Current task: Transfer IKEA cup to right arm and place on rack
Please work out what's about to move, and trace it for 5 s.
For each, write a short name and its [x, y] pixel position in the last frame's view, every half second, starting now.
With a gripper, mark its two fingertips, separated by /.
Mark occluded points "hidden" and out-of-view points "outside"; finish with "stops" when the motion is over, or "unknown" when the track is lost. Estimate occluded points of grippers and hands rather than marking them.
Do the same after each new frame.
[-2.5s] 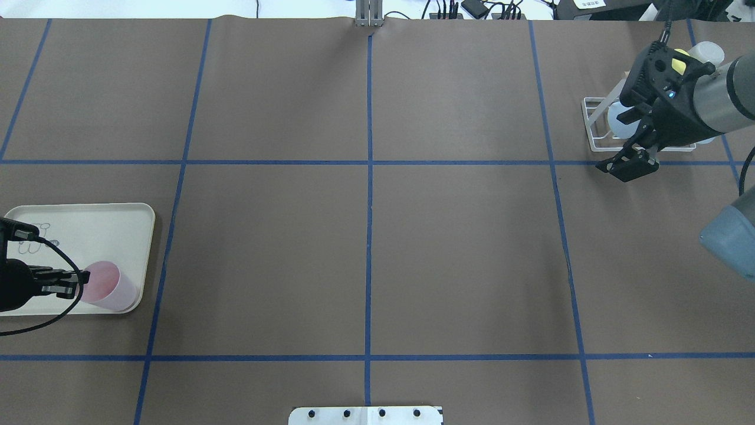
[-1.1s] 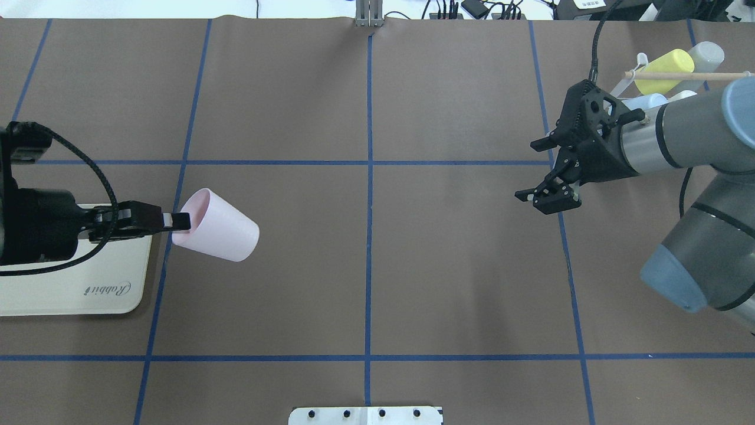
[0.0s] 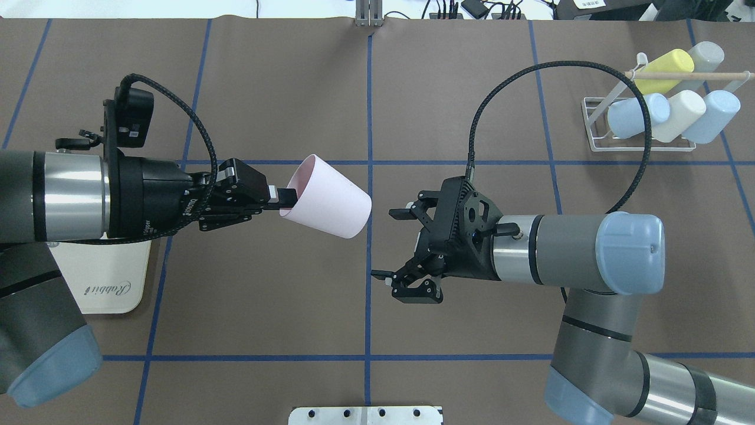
pink cup: [327, 197] [336, 207] [346, 220] [348, 226] [350, 228] [351, 229] [351, 231] [352, 232] [377, 208] [403, 182] [436, 153]
robot's left gripper: [295, 199]/[296, 198] [307, 208]/[308, 207] [315, 219]/[317, 218] [319, 226]/[320, 226] [321, 227]/[322, 226] [322, 228]/[324, 227] [323, 229]/[324, 228] [324, 229]/[327, 226] [294, 225]/[324, 206] [213, 198]/[245, 188] [125, 180]/[159, 182]
robot's right gripper: [377, 271]/[392, 217] [363, 279]/[380, 222] [362, 279]/[378, 222] [361, 279]/[377, 222] [361, 279]/[377, 221] [360, 279]/[376, 222] [359, 274]/[373, 225] [357, 269]/[369, 229] [358, 269]/[371, 228] [376, 246]/[390, 209] [438, 189]/[454, 158]

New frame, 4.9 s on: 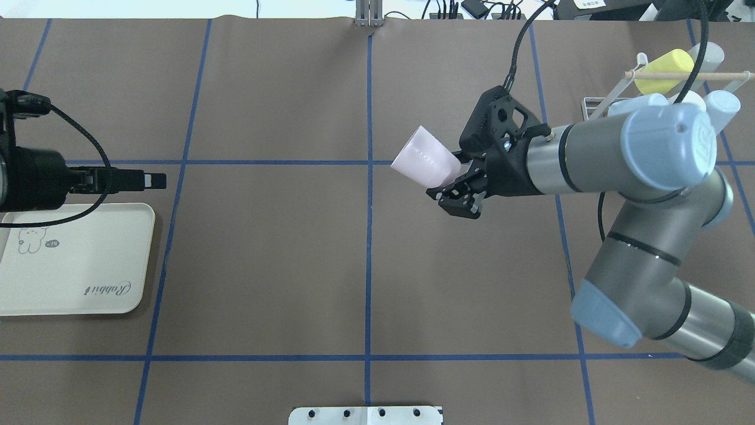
pink cup: [426, 159] [503, 110] [569, 67] [609, 41] [647, 17] [648, 24] [649, 29] [649, 33] [647, 39] [644, 46] [641, 51]
robot's left gripper: [132, 181]/[166, 182] [73, 181]/[107, 194] [33, 179]/[67, 197] stops
robot's right gripper: [428, 196]/[444, 165] [503, 147]/[519, 117] [584, 91]/[594, 54] [655, 37]/outside [691, 12]/outside [692, 11]/outside [695, 18]/outside [694, 22]/outside [692, 28]/[668, 4] [691, 36]/[667, 14] [686, 42]/[662, 20]

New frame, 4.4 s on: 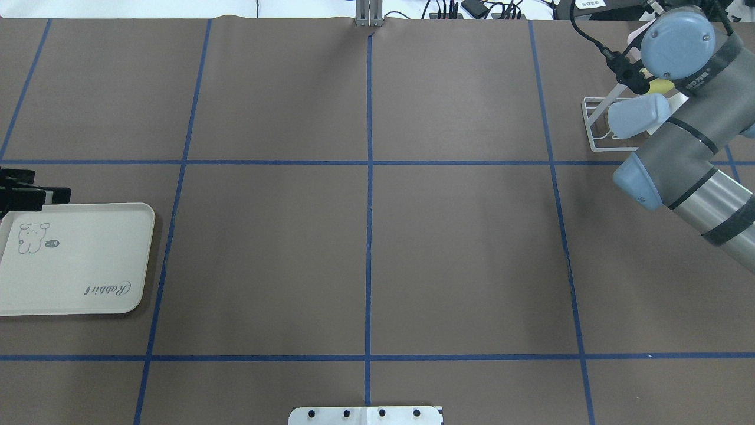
pink cup: [645, 45] [642, 50] [638, 54] [636, 57] hidden [629, 70] stops
robot's left gripper: [34, 178]/[68, 195] [35, 178]/[69, 196] [35, 179]/[69, 196] [36, 179]/[70, 196] [37, 178]/[70, 196] [37, 179]/[70, 196] [35, 179]/[69, 196] [33, 180]/[66, 198] [3, 176]/[39, 198] outside outside
robot's right gripper: [690, 34]/[667, 11] [687, 41]/[663, 19] [684, 44]/[659, 22] [685, 42]/[659, 20] [687, 47]/[653, 15] [705, 29]/outside outside outside outside outside outside

